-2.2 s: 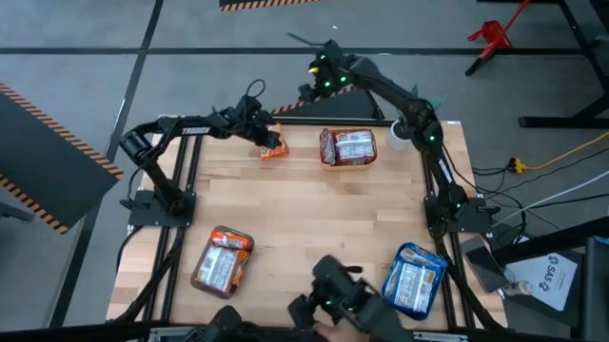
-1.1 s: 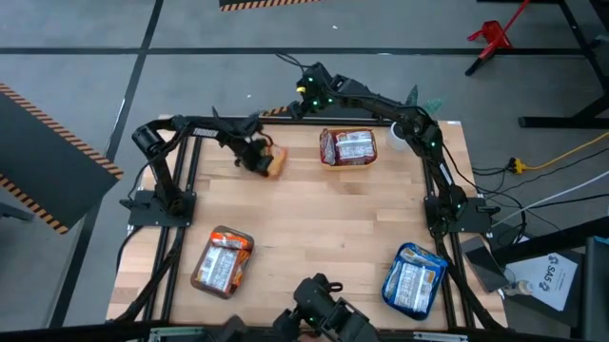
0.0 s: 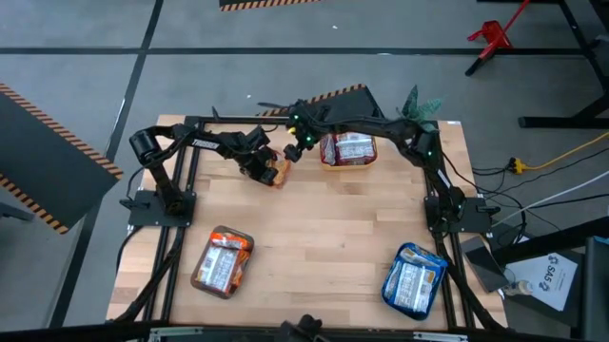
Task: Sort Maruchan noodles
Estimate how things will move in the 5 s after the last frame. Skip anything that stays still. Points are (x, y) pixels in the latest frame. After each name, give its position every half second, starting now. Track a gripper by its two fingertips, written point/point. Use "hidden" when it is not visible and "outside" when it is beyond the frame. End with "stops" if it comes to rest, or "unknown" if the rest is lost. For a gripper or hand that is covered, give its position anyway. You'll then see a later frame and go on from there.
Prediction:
orange Maruchan noodle packet: (279, 171) (280, 177) (280, 180) (278, 182) (273, 184) (257, 195) (231, 221) (213, 255) (216, 266) stops
robot's left gripper: (269, 188)/(269, 188) (269, 196)/(269, 196) (270, 203)/(270, 203) (272, 203)/(272, 203) (259, 199)/(259, 199) (237, 191)/(239, 192) (228, 181)/(229, 182) (224, 179)/(225, 180) stops
robot's right gripper: (285, 158)/(296, 148) (281, 168)/(292, 155) (282, 178)/(293, 167) (280, 193)/(288, 186) (273, 190)/(277, 187) (269, 180)/(272, 177) (241, 225)/(241, 219) (217, 263)/(217, 257) (226, 272)/(227, 266) (225, 275)/(226, 264) (220, 252)/(223, 239)

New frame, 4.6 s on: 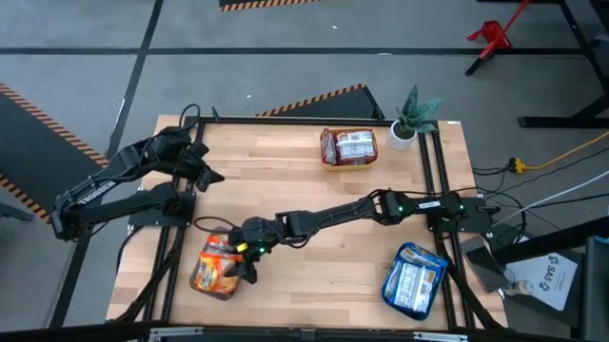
robot's left gripper: (223, 178)/(224, 179) (224, 180)/(224, 181) (232, 167)/(231, 168) (218, 145)/(216, 147) (239, 147)/(238, 149) (230, 166)/(228, 167) (221, 167)/(220, 168) (223, 169)/(221, 171) (230, 173)/(228, 174) (236, 183)/(234, 185) (240, 176)/(239, 177)
robot's right gripper: (224, 275)/(225, 262) (221, 247)/(225, 234) (236, 197)/(232, 184) (366, 154)/(356, 128) (374, 160)/(368, 142) (395, 164)/(385, 150) (420, 136)/(409, 125) (405, 164)/(400, 149) (413, 176)/(406, 161) (382, 184)/(383, 172) (381, 185)/(383, 171)

